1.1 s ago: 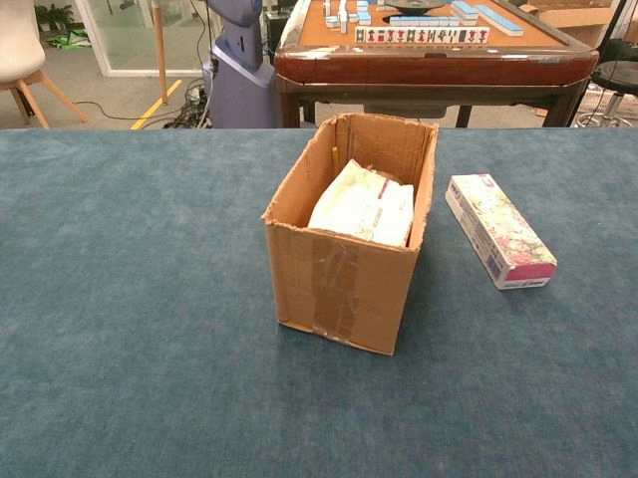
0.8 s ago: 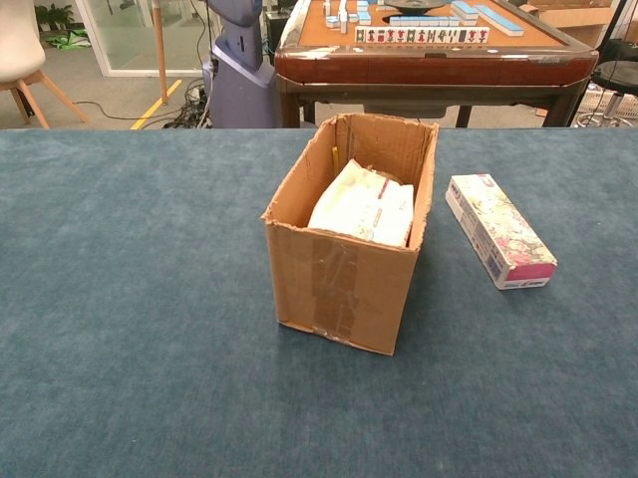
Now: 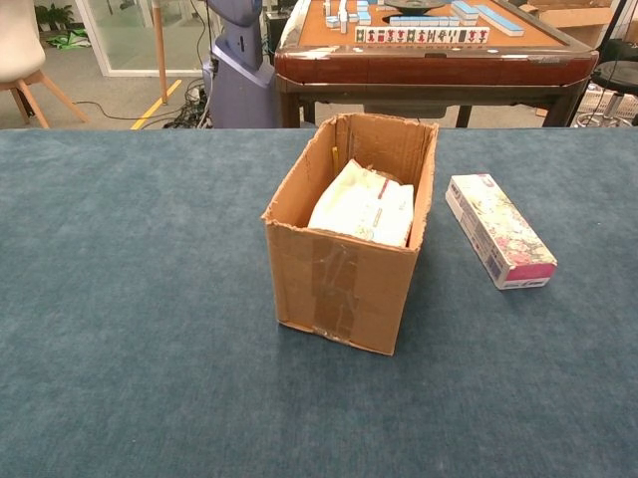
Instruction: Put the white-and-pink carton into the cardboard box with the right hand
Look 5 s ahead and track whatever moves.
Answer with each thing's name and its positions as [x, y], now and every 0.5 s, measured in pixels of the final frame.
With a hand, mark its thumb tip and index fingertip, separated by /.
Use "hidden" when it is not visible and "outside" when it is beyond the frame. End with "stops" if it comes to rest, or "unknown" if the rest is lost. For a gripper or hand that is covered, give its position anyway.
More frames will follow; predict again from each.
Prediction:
white-and-pink floral carton: [500, 231] [500, 231] [500, 231] [501, 231] [505, 227] [510, 191] [495, 93] [452, 13] [407, 74] [395, 149] [387, 198]
five-fingered robot hand: outside [624, 231]/[531, 181] [569, 246]/[480, 214] [547, 261]/[463, 236] [546, 261]/[477, 243] [541, 232]/[485, 203] [520, 136]/[470, 93] [457, 36]/[427, 0] [415, 84]/[388, 25] [415, 141]/[376, 44] [494, 133]/[435, 16]

